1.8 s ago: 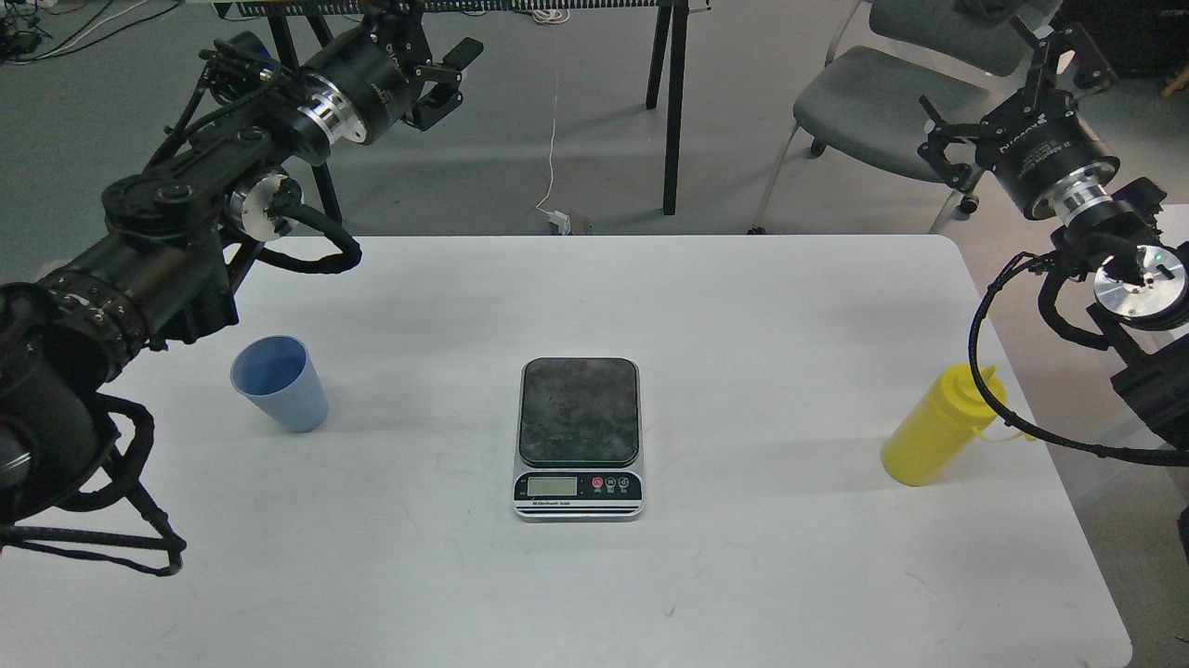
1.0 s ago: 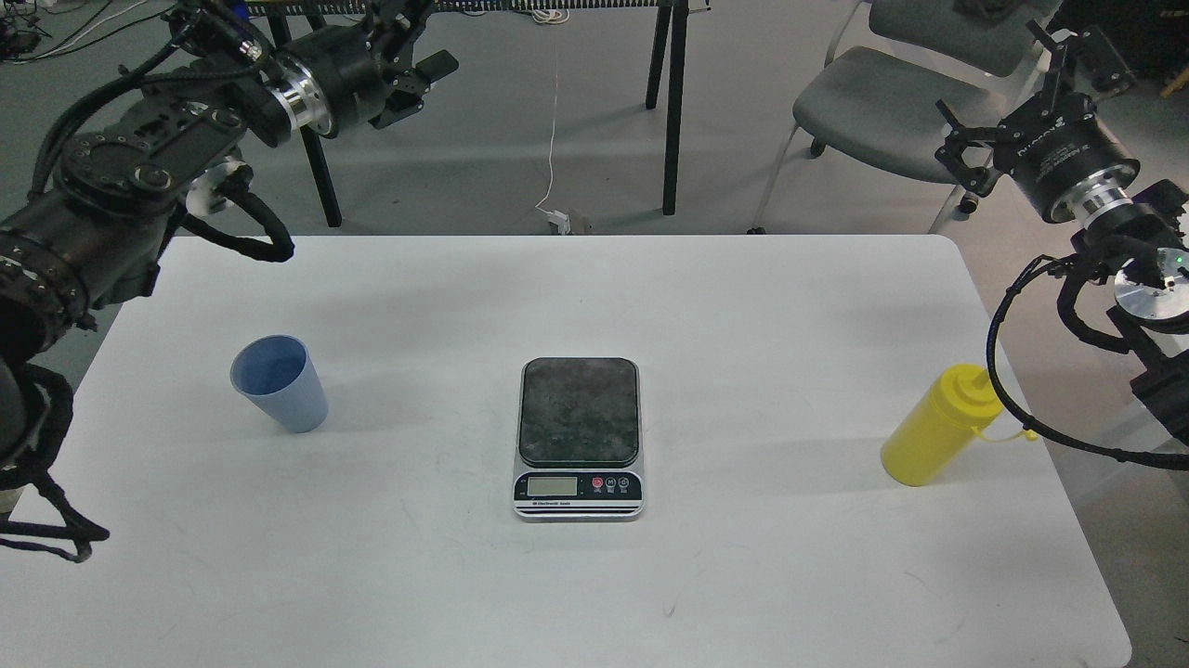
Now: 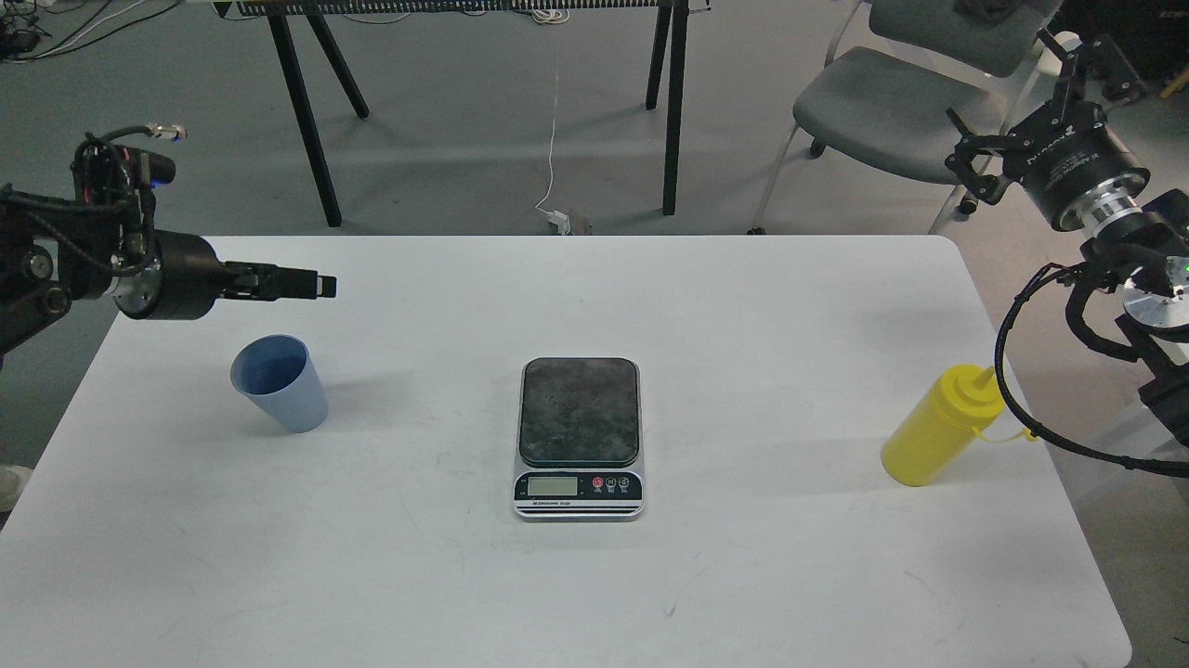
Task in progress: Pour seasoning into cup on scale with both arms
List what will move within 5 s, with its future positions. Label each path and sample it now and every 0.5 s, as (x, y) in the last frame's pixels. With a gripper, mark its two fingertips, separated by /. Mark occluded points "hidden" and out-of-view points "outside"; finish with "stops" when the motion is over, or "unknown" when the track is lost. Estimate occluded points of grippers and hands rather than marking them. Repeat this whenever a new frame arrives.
blue plastic cup: (280, 384) (280, 384) (280, 384) (278, 387) (275, 390) (297, 363) (429, 320) (549, 298) (580, 353) (582, 373) (579, 385)
robot's left gripper: (334, 292)/(275, 288) (283, 359)/(220, 354) (292, 364)/(231, 362) (269, 374)/(232, 374) (251, 392)/(248, 391) (252, 363)/(250, 363) (384, 285)/(382, 284) (549, 278)/(547, 275) (577, 342)/(575, 338) (577, 360)/(575, 356) (569, 363)/(566, 358)
robot's right gripper: (1041, 36)/(956, 107) (1032, 41)/(948, 112) (1030, 35)/(946, 107) (1030, 39)/(946, 111) (1022, 44)/(939, 115) (1019, 46)/(937, 117) (1025, 45)/(942, 116) (1028, 61)/(946, 130) (1033, 59)/(949, 128) (1028, 65)/(945, 132) (1025, 69)/(943, 136)

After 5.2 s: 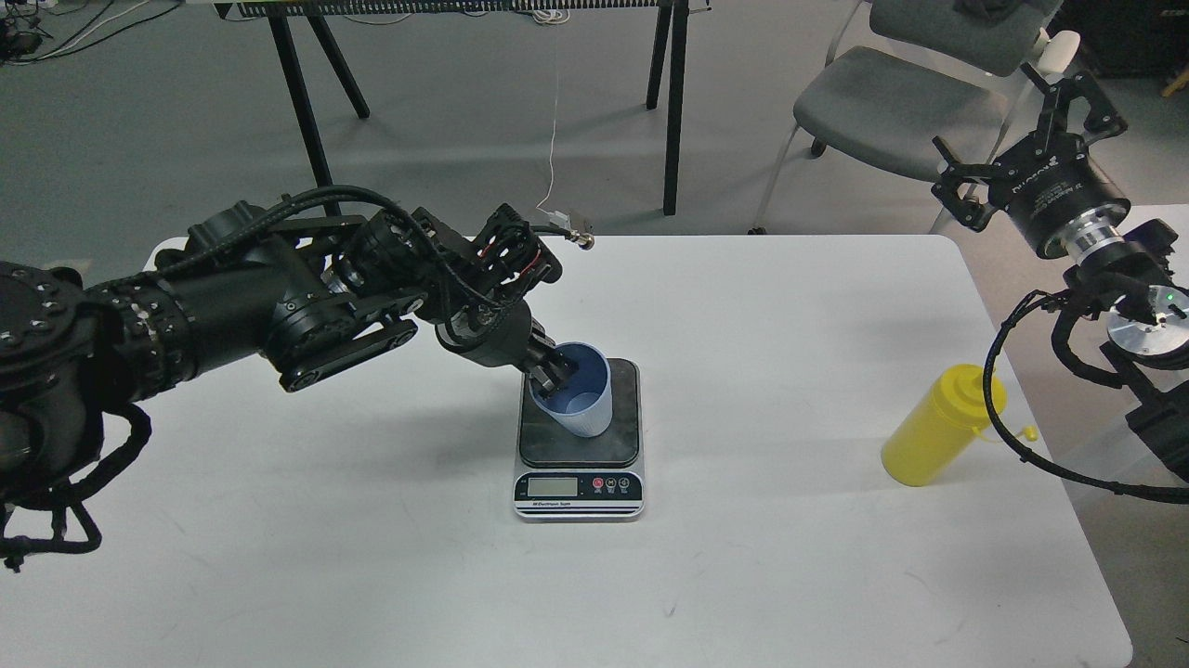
robot's left gripper: (565, 379)/(561, 373) (580, 385)/(563, 359) (621, 331)/(591, 299) outside outside/(342, 47) (300, 42)/(333, 108) (306, 51)/(338, 116) (310, 56)/(341, 122) stops
robot's right gripper: (1024, 69)/(942, 136) (1023, 68)/(940, 136) (1026, 67)/(944, 135) (1145, 45)/(1043, 112) outside (1154, 370)/(1056, 395) (1055, 439)/(970, 468) (1020, 437)/(936, 462) (995, 414)/(912, 433) (997, 410)/(913, 427) (1015, 395)/(927, 412)

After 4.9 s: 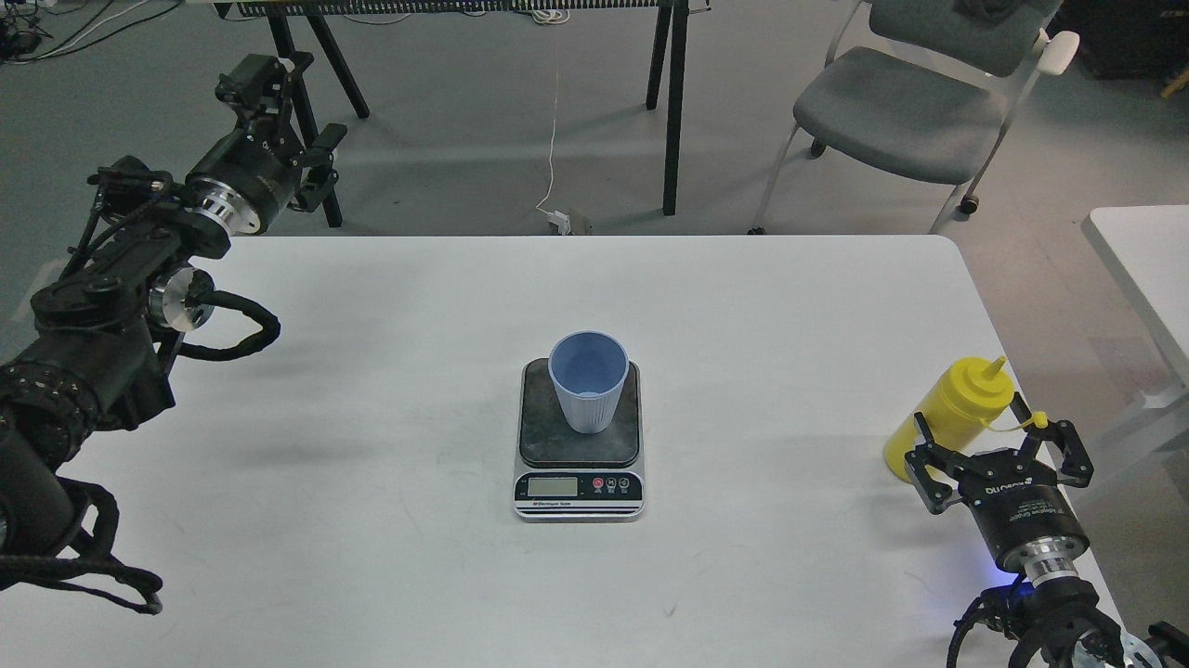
yellow squeeze bottle: (949, 419) (953, 419) (968, 416) (970, 417) (971, 414) (972, 407) (989, 265) (810, 184) (633, 162) (599, 185) (572, 197)
robot's right gripper: (1012, 397)/(924, 414) (998, 400)/(920, 417) (1012, 394)/(934, 409) (1020, 400)/(935, 416) (999, 398)/(951, 408) (995, 400)/(950, 409) (1017, 252)/(974, 279) (789, 10)/(787, 41) (626, 190)/(647, 181) (588, 253)/(610, 224) (582, 244)/(604, 210)

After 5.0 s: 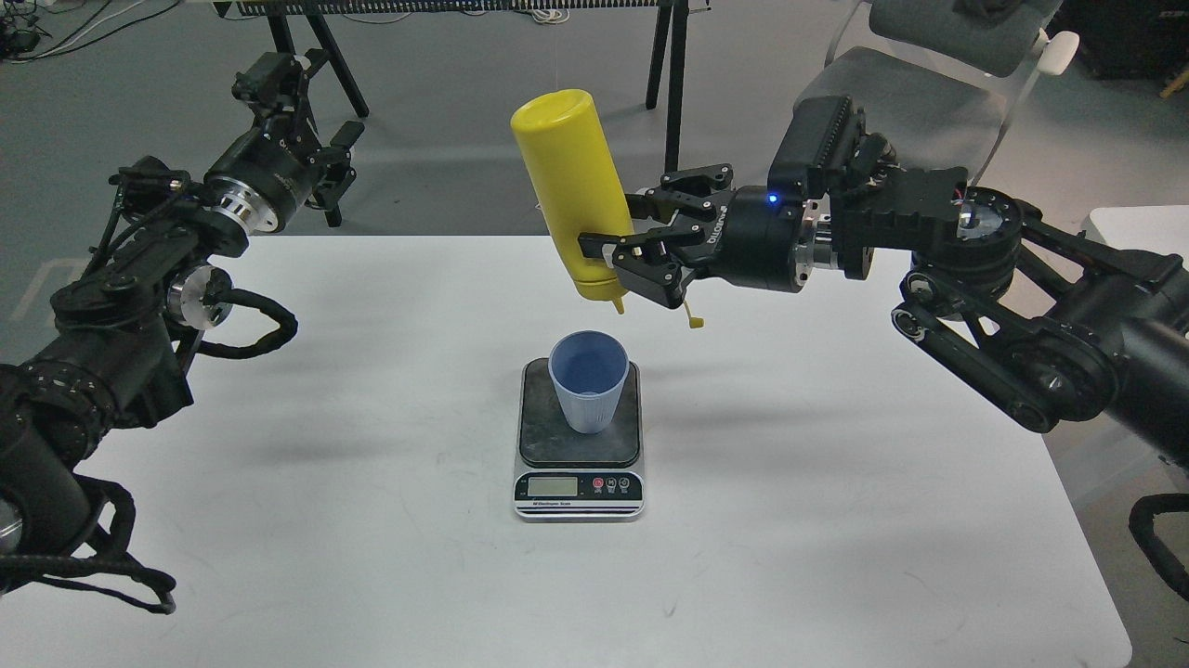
yellow squeeze bottle: (572, 197) (661, 89) (819, 20) (1022, 39) (1048, 220) (1009, 280) (980, 328) (950, 377) (943, 385) stops
robot's left gripper: (329, 62)/(360, 127) (331, 61)/(361, 126) (335, 63)/(365, 128) (345, 62)/(373, 127) (347, 64)/(375, 130) (350, 69)/(377, 134) (350, 73)/(378, 138) (354, 74)/(381, 138) (351, 71)/(378, 136) (349, 65)/(377, 130) (360, 67)/(388, 132)
robot's right gripper: (582, 244)/(604, 209) (581, 223)/(605, 192) (842, 13)/(831, 59) (1071, 4)/(1006, 28) (1091, 219)/(1035, 221) (1042, 282)/(990, 278) (1008, 356)/(960, 350) (1008, 375)/(925, 367) (1002, 380)/(918, 374) (1041, 431)/(952, 433) outside

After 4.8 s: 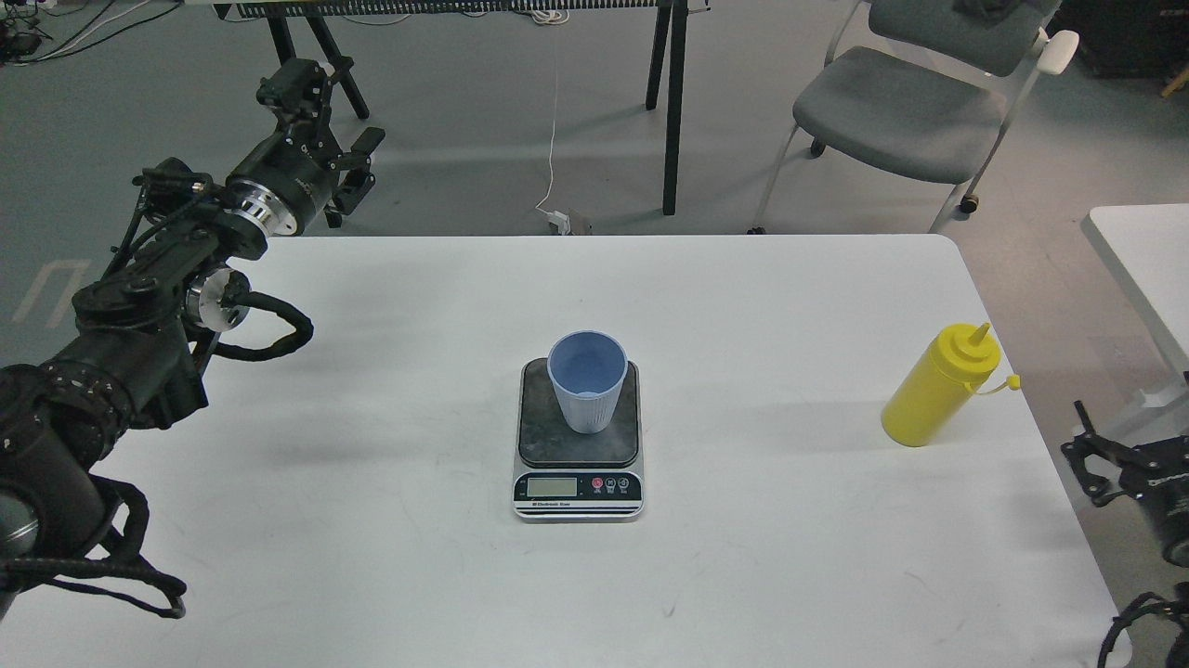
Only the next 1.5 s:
robot's right gripper: outside/(1088, 402) outside outside/(1161, 51) outside/(919, 71)

